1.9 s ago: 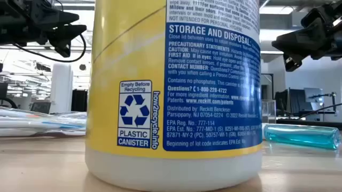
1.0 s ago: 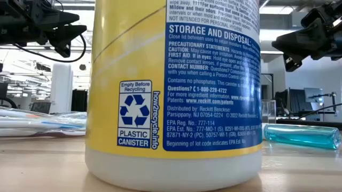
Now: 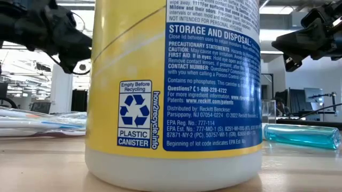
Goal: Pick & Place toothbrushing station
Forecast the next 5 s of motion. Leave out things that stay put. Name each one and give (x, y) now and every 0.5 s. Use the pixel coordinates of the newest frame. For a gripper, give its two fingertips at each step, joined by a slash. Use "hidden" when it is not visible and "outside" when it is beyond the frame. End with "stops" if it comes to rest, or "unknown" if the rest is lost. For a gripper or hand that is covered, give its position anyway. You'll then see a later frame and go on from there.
wrapped blue toothbrush: (76, 117) (76, 117) (76, 117) (76, 117) (76, 117) (76, 117) (76, 117) (76, 117) (78, 113) (84, 103) hidden
robot's left gripper: (107, 45)/(105, 36) (117, 72)/(120, 67) (107, 88)/(112, 84) (104, 101)/(109, 99) (106, 103)/(112, 100) (98, 105)/(103, 101) (89, 107)/(93, 102) (87, 107)/(90, 104) (88, 105)/(88, 105) (104, 84)/(104, 84) (134, 45)/(134, 45)

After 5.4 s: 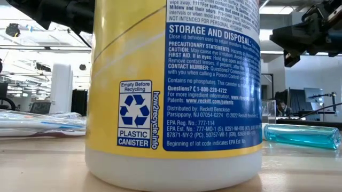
robot's left gripper: (147, 27)/(147, 27) (158, 23)/(158, 23) (177, 23)/(177, 23) (184, 17)/(184, 17) (184, 17)/(184, 17) (184, 16)/(184, 16) (184, 16)/(184, 16) (184, 16)/(184, 16) (184, 17)/(184, 17) (184, 17)/(184, 17) (183, 21)/(184, 17)
robot's right gripper: (272, 36)/(270, 39) (266, 27)/(264, 31) (246, 26)/(244, 29) (222, 19)/(221, 22) (200, 13)/(199, 16) (194, 8)/(192, 15) (185, 13)/(184, 23) (179, 12)/(179, 19) (179, 14)/(179, 15) (180, 16)/(179, 16) (192, 19)/(192, 19)

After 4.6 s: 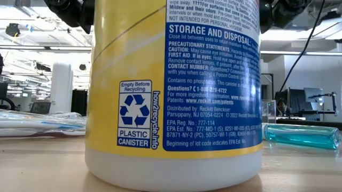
robot's left gripper: (184, 18)/(184, 16) (183, 21)/(184, 17) (182, 24)/(183, 21) stops
robot's right gripper: (181, 17)/(181, 17) (195, 21)/(195, 22) (208, 38)/(208, 38) (221, 52)/(221, 52) (229, 57)/(229, 57) (236, 63)/(236, 63) (235, 73)/(235, 73) (236, 78)/(236, 78) (241, 81)/(241, 81) (243, 85)/(243, 85) (243, 86)/(244, 86)

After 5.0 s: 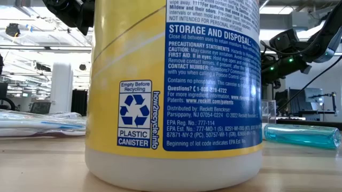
robot's left gripper: (181, 26)/(182, 23) (181, 26)/(182, 23) (181, 26)/(182, 23) (181, 26)/(182, 23) (181, 26)/(182, 23) (181, 30)/(181, 26) (173, 46)/(174, 42) (136, 59)/(137, 57) (111, 77)/(113, 76) (95, 90)/(96, 90) (84, 104)/(86, 104)
robot's right gripper: (243, 86)/(244, 86) (243, 88)/(245, 88) (241, 87)/(244, 88) (240, 87)/(245, 89) (236, 85)/(239, 87) (229, 81)/(231, 84) (223, 77)/(223, 80) (219, 71)/(219, 74) (217, 62)/(215, 66) (217, 62)/(215, 66) (216, 59)/(214, 63)

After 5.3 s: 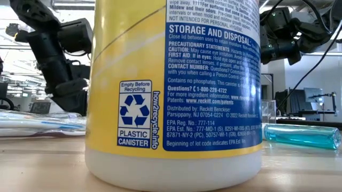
wrapped green toothbrush: (67, 118) (67, 118) (67, 117) (72, 111) (79, 101) hidden hidden hidden hidden hidden hidden
robot's left gripper: (81, 109)/(84, 109) (82, 110)/(84, 111) (84, 110)/(84, 110) (91, 103)/(91, 103) (114, 77)/(114, 77) (133, 51)/(133, 51) (148, 37)/(148, 37) (166, 30)/(166, 30) (190, 24)/(190, 24) (204, 27)/(204, 27) (208, 19)/(208, 19)
robot's right gripper: (216, 59)/(214, 63) (216, 59)/(214, 63) (216, 59)/(214, 63) (216, 59)/(214, 63) (216, 59)/(214, 63) (215, 56)/(213, 60) (214, 49)/(212, 53) (214, 39)/(212, 44) (214, 38)/(212, 43) (215, 31)/(212, 36) (215, 31)/(212, 36)

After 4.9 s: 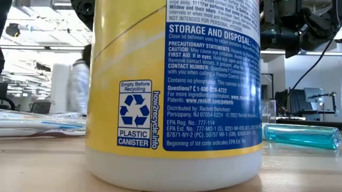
robot's left gripper: (208, 20)/(208, 20) (208, 19)/(208, 19) (208, 16)/(208, 16) (209, 15)/(209, 15) (209, 16)/(209, 16) (210, 14)/(210, 14) (210, 13)/(210, 13) (209, 14)/(209, 14) (207, 20)/(207, 20) stops
robot's right gripper: (215, 31)/(212, 36) (214, 24)/(210, 29) (212, 25)/(209, 30) (212, 25)/(209, 30) (212, 23)/(209, 28) (212, 23)/(210, 27) (212, 22)/(210, 26) (202, 27)/(201, 30) (206, 17)/(203, 22) (205, 20)/(203, 24) (204, 23)/(203, 23)

